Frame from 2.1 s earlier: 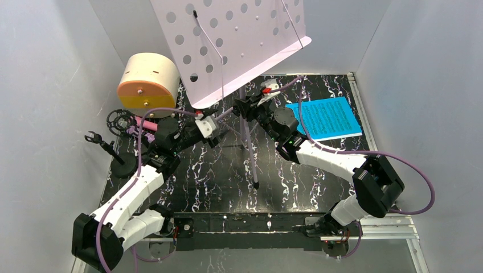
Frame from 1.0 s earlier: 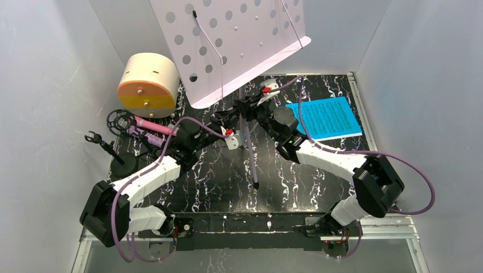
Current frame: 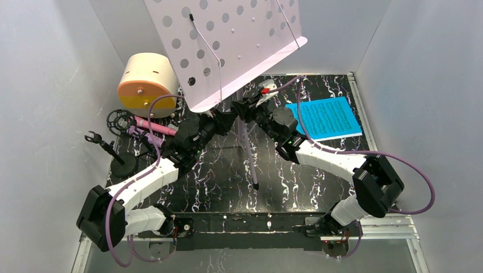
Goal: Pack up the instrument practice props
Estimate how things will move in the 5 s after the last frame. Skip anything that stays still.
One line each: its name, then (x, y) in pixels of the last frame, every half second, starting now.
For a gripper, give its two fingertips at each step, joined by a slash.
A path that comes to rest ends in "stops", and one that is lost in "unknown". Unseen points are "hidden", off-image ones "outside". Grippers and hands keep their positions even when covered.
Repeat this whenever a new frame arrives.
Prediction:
robot's left gripper: (234, 113)/(235, 113) (236, 114)/(236, 113) (222, 114)/(228, 108) (220, 112)/(235, 126) (232, 113)/(237, 126) (236, 115)/(239, 121) (235, 115)/(237, 116) (236, 116)/(236, 115) (219, 114)/(229, 109) (219, 108)/(234, 124) (230, 113)/(237, 128)

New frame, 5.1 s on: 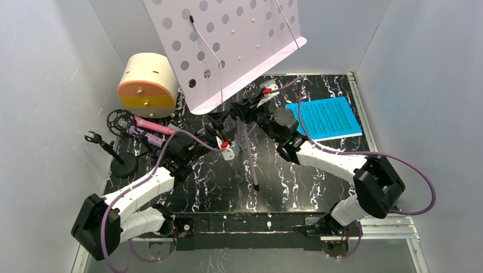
robot's left gripper: (231, 113)/(237, 128) (236, 112)/(240, 120) (236, 113)/(237, 114) (234, 113)/(235, 113) (226, 118)/(229, 111) (218, 114)/(230, 121) (227, 111)/(236, 127) (236, 118)/(239, 126) (233, 120)/(235, 121) (231, 119)/(235, 119) (222, 101)/(233, 102)

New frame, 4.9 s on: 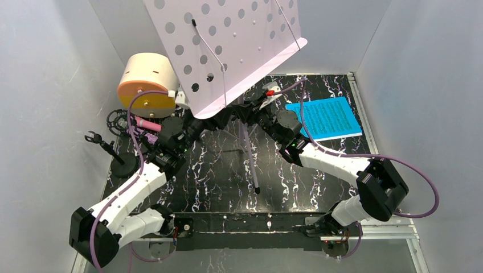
lilac perforated music stand: (232, 66) (232, 66) (229, 65) (227, 66) (224, 68) (221, 69) (222, 70) (221, 71) (223, 70) (225, 70) (220, 72)
robot's left gripper: (222, 106)/(233, 107) (230, 86)/(242, 91) (241, 82)/(243, 84) (237, 86)/(238, 87) (235, 87)/(237, 88) (235, 87)/(237, 88) (236, 88)/(238, 90) (237, 88)/(239, 90) (237, 87)/(238, 88) (242, 92)/(244, 93) (238, 95)/(240, 97)
robot's right gripper: (233, 105)/(238, 102) (232, 105)/(237, 102) (231, 105)/(236, 102) (228, 110)/(238, 104) (235, 140)/(247, 133) (239, 149)/(243, 147) (241, 149)/(242, 148) (241, 147)/(243, 146) (239, 143)/(241, 142) (237, 133)/(239, 131) (234, 133)/(236, 131)

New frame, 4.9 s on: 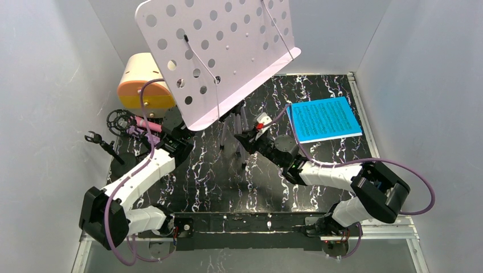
lilac perforated music stand: (222, 72) (209, 75) (208, 75) (209, 74) (216, 69) (226, 87) (231, 117) (232, 126) stops
robot's left gripper: (239, 94)/(241, 96) (229, 95)/(231, 97) (228, 95)/(230, 96) (228, 95)/(230, 96) (233, 93)/(235, 94) (238, 105)/(239, 105) (239, 133)/(241, 132) (242, 137)/(244, 136) (238, 133)/(240, 132) (231, 140)/(239, 134) (220, 144)/(231, 139)
robot's right gripper: (236, 133)/(238, 131) (228, 132)/(233, 128) (221, 132)/(235, 118) (213, 130)/(227, 118) (219, 132)/(227, 125) (229, 156)/(236, 151) (239, 177)/(246, 175) (243, 174)/(251, 173) (239, 167)/(247, 166) (237, 163)/(245, 163) (238, 159)/(247, 158)

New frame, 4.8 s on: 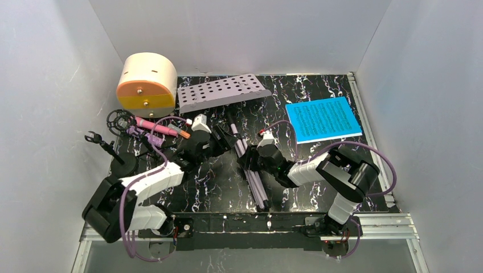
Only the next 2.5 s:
robot's left gripper: (227, 143)/(236, 138) (200, 140)/(214, 133) (169, 132)/(189, 127) (151, 138)/(175, 134) (132, 142)/(158, 139) (115, 150)/(141, 144)
robot's right gripper: (238, 159)/(247, 159) (238, 159)/(247, 158) (238, 159)/(248, 159) (244, 157)/(261, 156) (279, 133)/(302, 134) (318, 128)/(342, 132)

